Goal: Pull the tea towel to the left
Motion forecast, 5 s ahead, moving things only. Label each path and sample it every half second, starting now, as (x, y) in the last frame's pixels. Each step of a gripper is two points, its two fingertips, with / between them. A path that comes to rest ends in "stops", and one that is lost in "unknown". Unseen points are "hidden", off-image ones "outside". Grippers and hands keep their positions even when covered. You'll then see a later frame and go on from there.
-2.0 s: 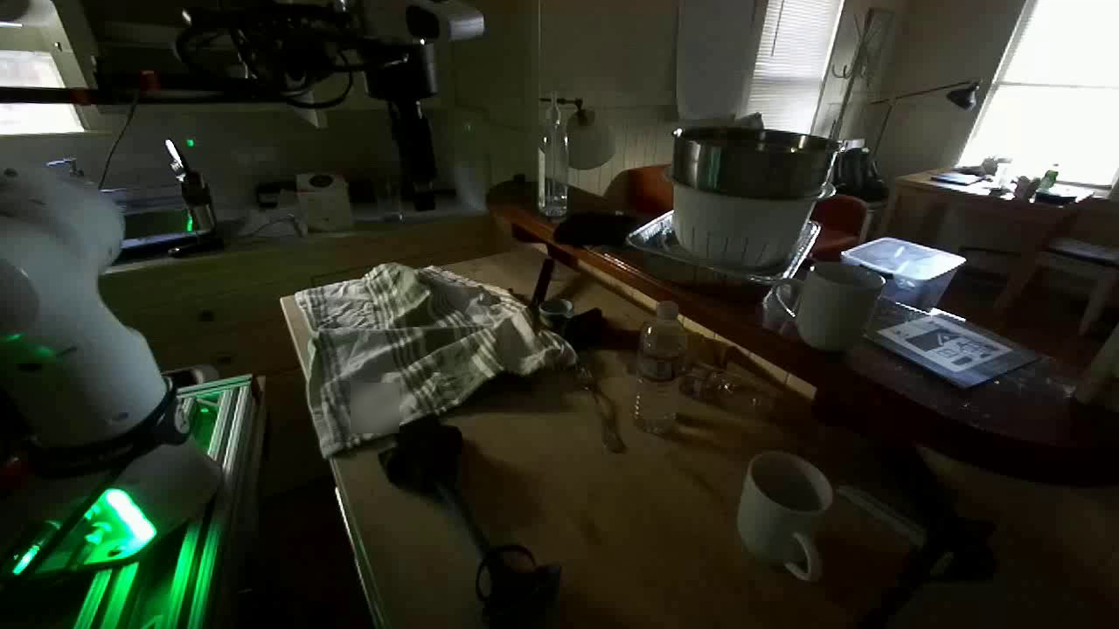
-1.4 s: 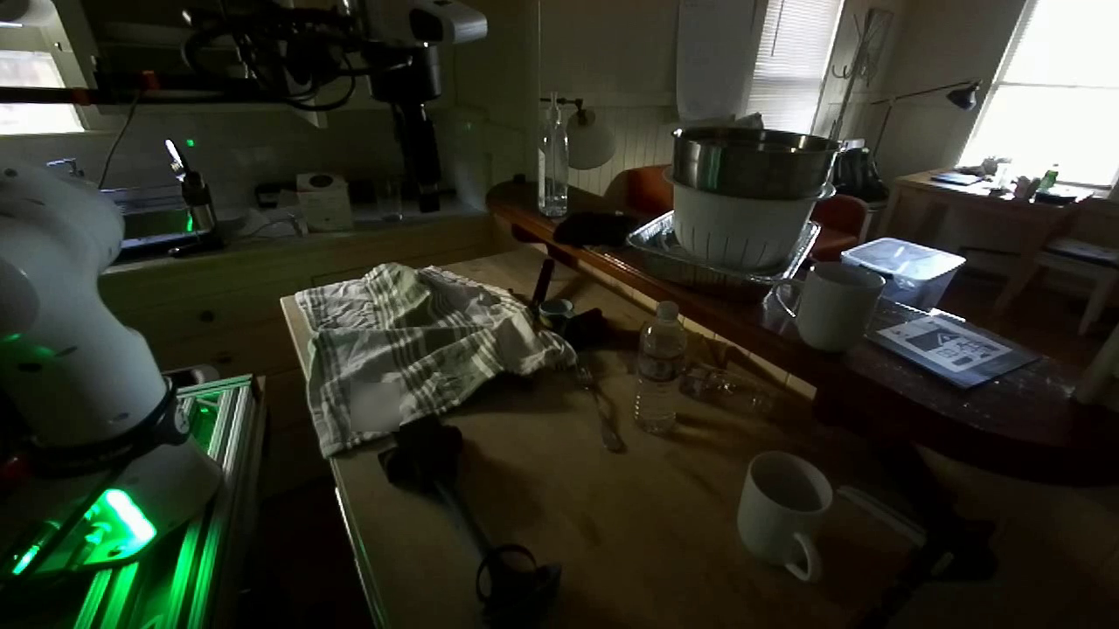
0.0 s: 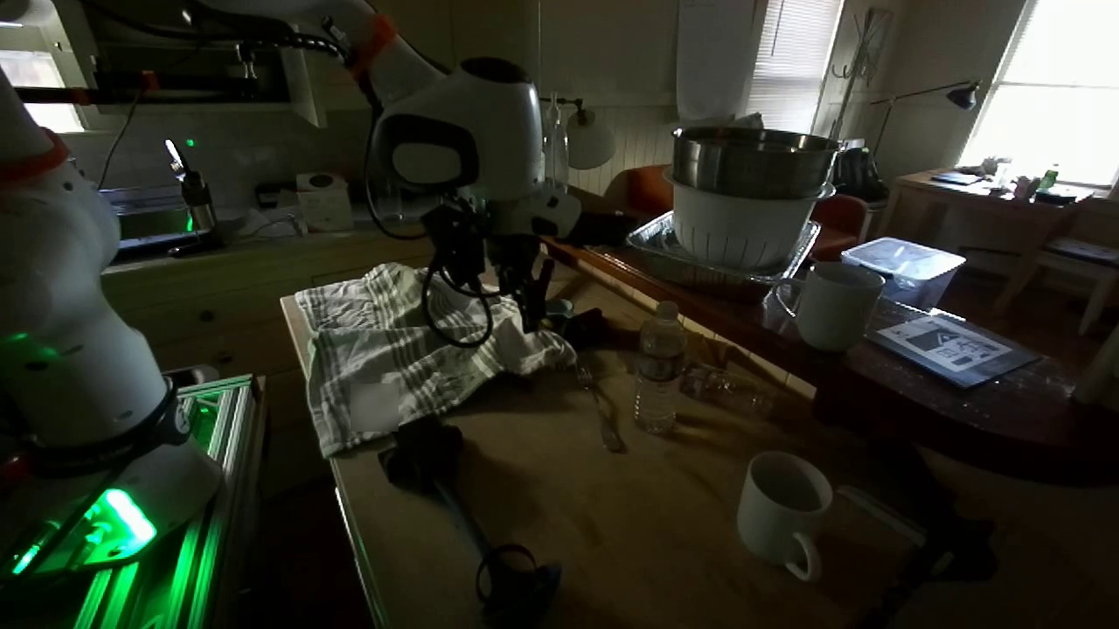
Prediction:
gripper: (529, 331)/(507, 297) (545, 344)/(522, 310) (552, 373)/(531, 336) (554, 375)/(533, 339) (555, 376)/(539, 347) (546, 370)/(535, 350) (543, 345)/(541, 342) (541, 326)/(539, 323) (560, 304)/(558, 301) (563, 296)/(560, 293) (483, 253)/(480, 251)

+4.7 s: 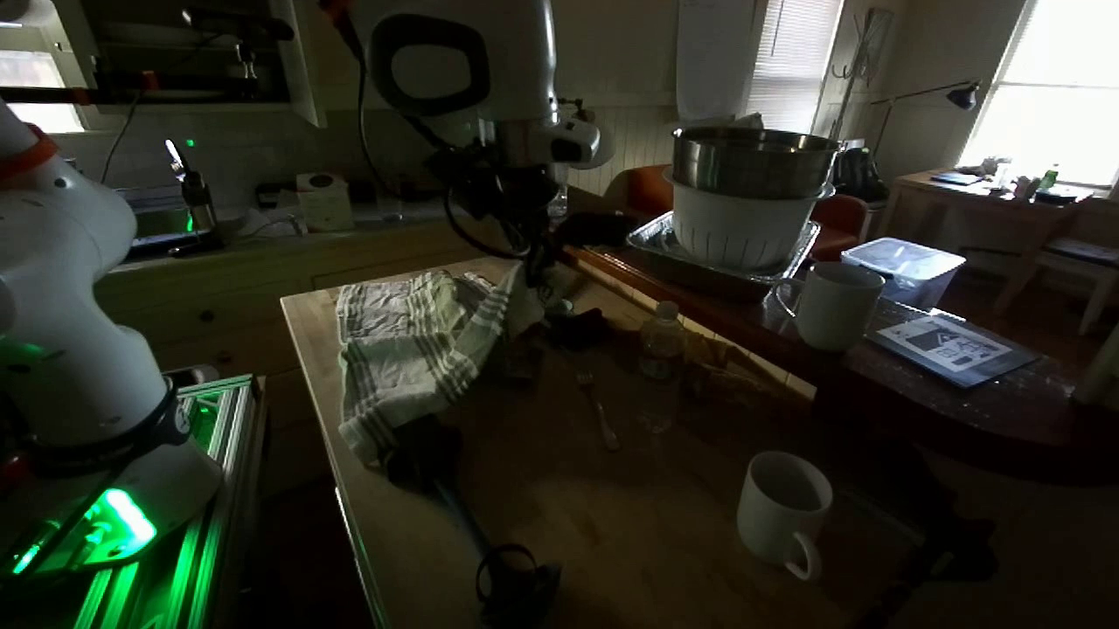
striped tea towel: (421, 342) (431, 316) stops
gripper: (531, 286)/(528, 283) (451, 229)/(448, 227) (439, 210)/(437, 208) (450, 244)/(449, 242) (441, 258)/(435, 250) (446, 241)/(435, 230) (443, 269)/(439, 260) (427, 312)/(431, 292) (422, 331)/(434, 305) (416, 336)/(430, 307) (425, 347)/(435, 323)

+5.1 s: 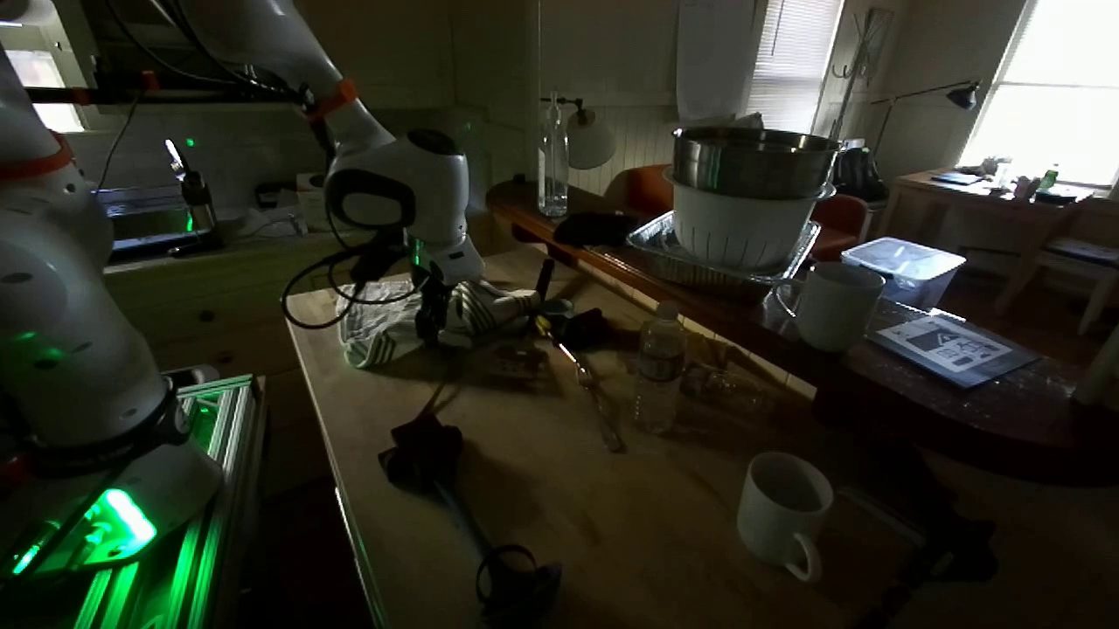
gripper: (432, 345)/(439, 325) (436, 319)/(437, 317) (406, 298)/(406, 297) (379, 276)/(378, 276) (363, 265)/(361, 265) (353, 272)/(351, 272) (340, 284)/(338, 284) (343, 281)/(331, 279) (396, 247)/(366, 239) (413, 269)/(391, 259) (389, 283)/(380, 275)

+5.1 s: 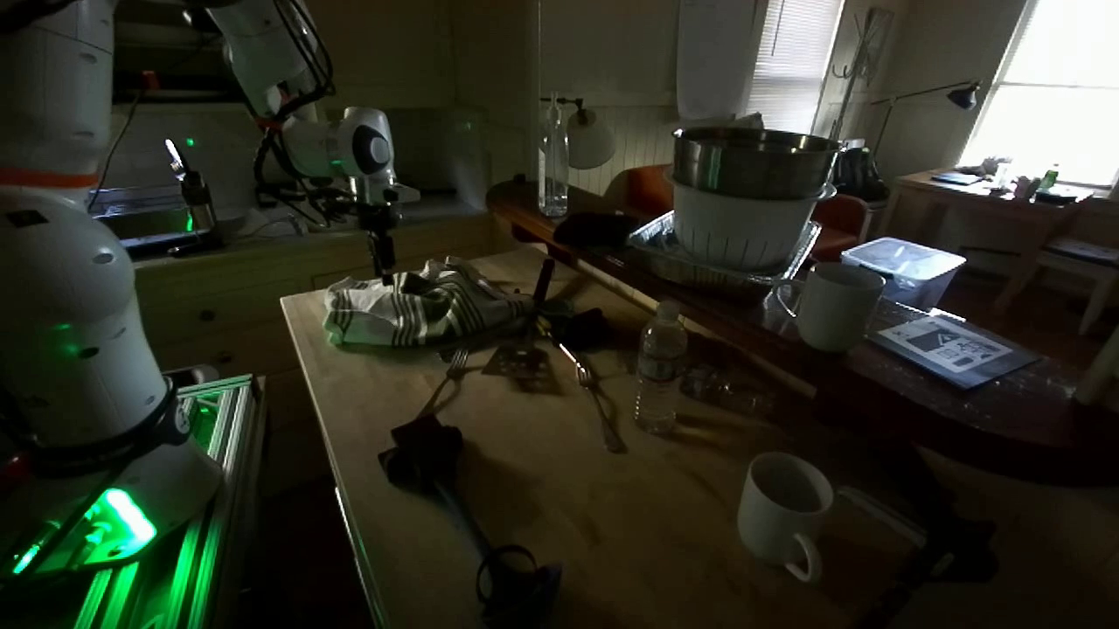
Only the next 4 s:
gripper: (390, 284)/(382, 276) (411, 277)/(407, 270) (409, 276)/(408, 272) (422, 283)/(421, 281) (420, 284)/(419, 283) (407, 271)/(406, 271) (406, 256)/(405, 256) (409, 262)/(406, 258) (429, 240)/(421, 233)

